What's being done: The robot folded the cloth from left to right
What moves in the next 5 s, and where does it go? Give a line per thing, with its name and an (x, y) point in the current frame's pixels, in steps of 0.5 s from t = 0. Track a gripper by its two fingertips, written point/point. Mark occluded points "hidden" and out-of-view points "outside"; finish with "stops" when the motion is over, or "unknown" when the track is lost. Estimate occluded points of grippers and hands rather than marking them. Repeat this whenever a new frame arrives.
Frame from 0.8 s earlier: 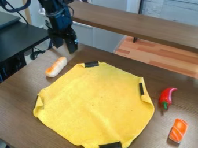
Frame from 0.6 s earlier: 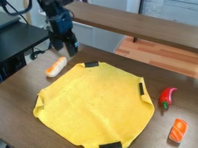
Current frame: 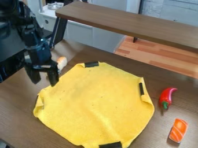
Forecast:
yellow cloth: (94, 104) (94, 104) (94, 104) (94, 104) (94, 104) (94, 104) (94, 104) (99, 104) (110, 104) (117, 101) (121, 99)
black robot gripper: (36, 83)/(53, 86) (30, 97)/(48, 99) (34, 103)/(43, 103) (36, 102)/(39, 102) (35, 103)/(40, 103) (35, 105)/(42, 105) (36, 107)/(44, 107) (45, 90)/(50, 89) (81, 78)/(86, 77) (112, 78)/(117, 77) (131, 78)/(135, 77)

